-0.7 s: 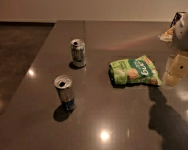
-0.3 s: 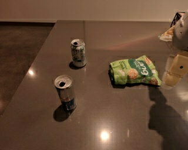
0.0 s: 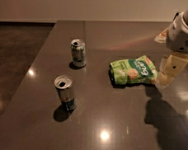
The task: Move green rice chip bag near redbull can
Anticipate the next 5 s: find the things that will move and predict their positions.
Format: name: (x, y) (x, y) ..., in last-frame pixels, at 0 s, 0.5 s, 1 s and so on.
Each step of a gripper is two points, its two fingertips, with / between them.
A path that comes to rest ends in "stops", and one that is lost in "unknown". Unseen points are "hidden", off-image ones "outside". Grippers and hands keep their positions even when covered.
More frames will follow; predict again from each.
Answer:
green rice chip bag: (135, 72) (135, 72) (135, 72) (135, 72) (135, 72) (133, 74) (128, 77) (121, 80) (115, 83) (114, 86) (114, 87)
robot gripper: (160, 87)/(155, 40) (151, 86)/(146, 45) (144, 86)/(140, 49) (140, 87)/(135, 51) (137, 85)/(133, 56) (132, 81)/(129, 61) (127, 81)/(125, 65) (121, 83)/(119, 68) (115, 84)/(113, 72) (113, 89)/(111, 76) (112, 91)/(111, 78)

